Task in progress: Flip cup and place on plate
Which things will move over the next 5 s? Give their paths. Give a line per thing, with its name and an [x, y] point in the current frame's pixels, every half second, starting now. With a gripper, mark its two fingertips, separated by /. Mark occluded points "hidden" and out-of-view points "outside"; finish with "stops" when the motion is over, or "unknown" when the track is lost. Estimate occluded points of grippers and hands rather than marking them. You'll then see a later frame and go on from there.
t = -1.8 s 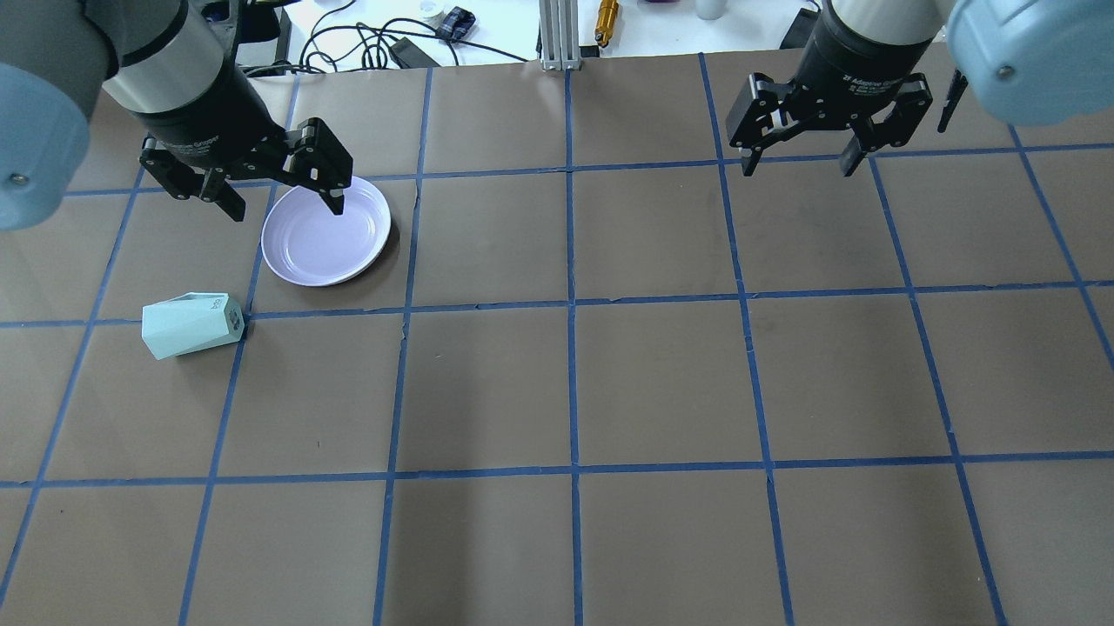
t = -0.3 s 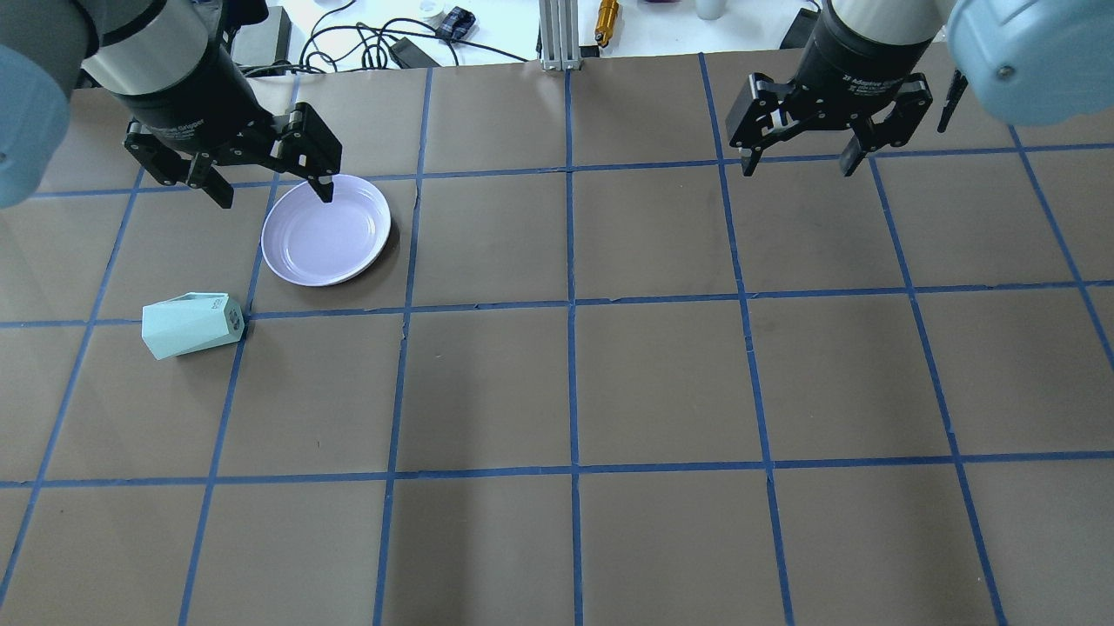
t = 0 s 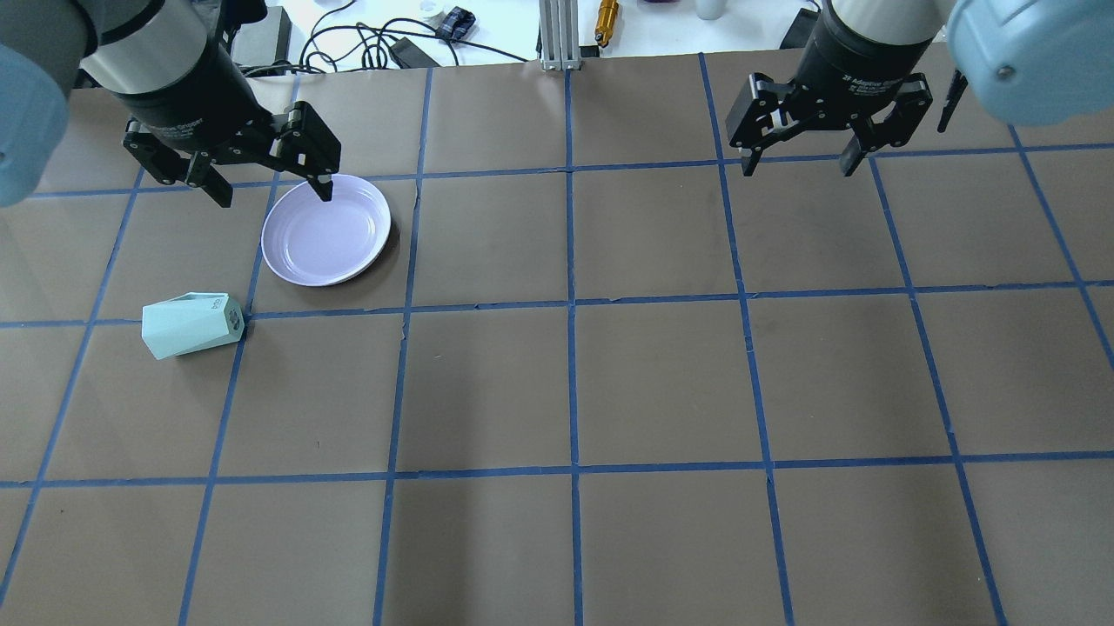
robot's left gripper: [236, 200]/[327, 194] [171, 202]/[256, 194] [91, 259]/[150, 235] [91, 294]/[129, 269] [89, 305]/[117, 284] [116, 319]/[132, 295] [157, 322]/[161, 294] [170, 324]/[170, 295] [172, 322]/[172, 300] [177, 313]/[177, 310] [165, 305]/[165, 302]

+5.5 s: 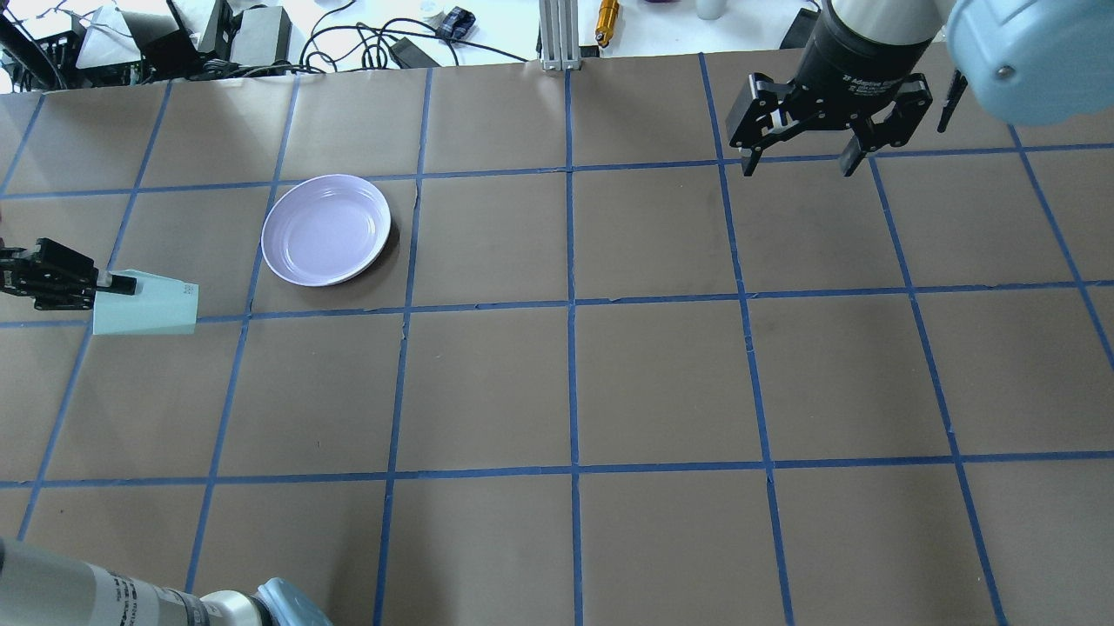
mint green hexagonal cup: [144, 304] [158, 293] [182, 274] [224, 246] [266, 219] [301, 198] [308, 206] [313, 215] stops
robot's left gripper: [138, 290]/[139, 288] [159, 275]/[162, 272] [196, 254]/[201, 252] [238, 225]/[244, 224] [287, 204]/[292, 205] [323, 195]/[328, 198] [326, 205]/[330, 208] [330, 214]/[334, 216] [334, 217]/[342, 220] [309, 186]/[351, 208] [264, 175]/[329, 200]

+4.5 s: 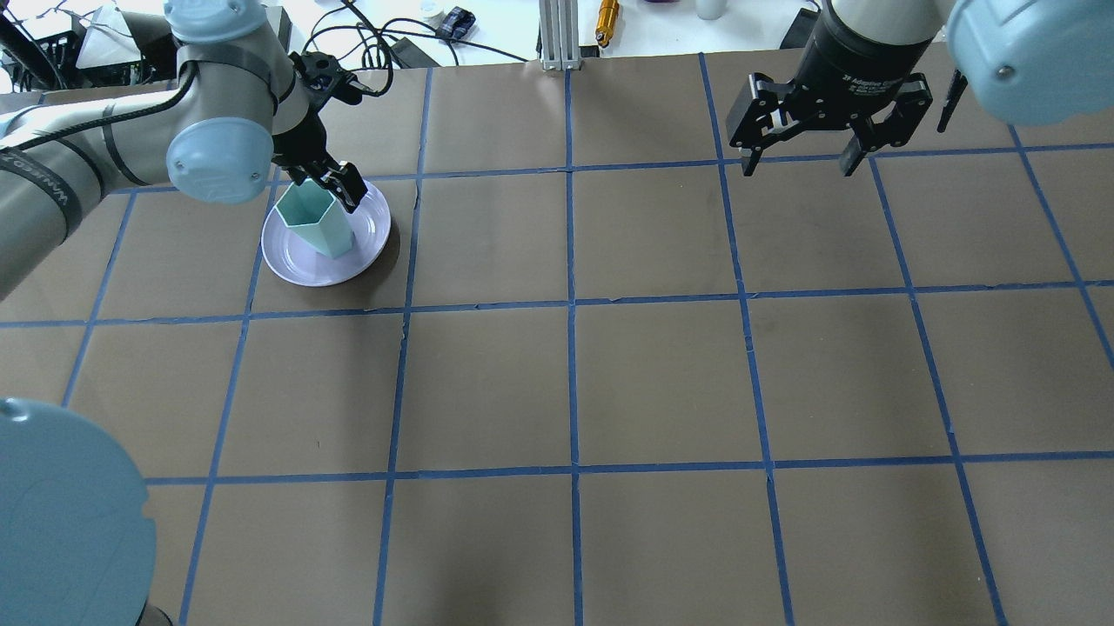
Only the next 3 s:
robot's left gripper: [306, 184]/[351, 207] [262, 176]/[328, 200] [229, 207]/[315, 217] [228, 225]/[322, 220] [245, 236]/[339, 231] [239, 207]/[333, 201] [241, 187]/[334, 181]

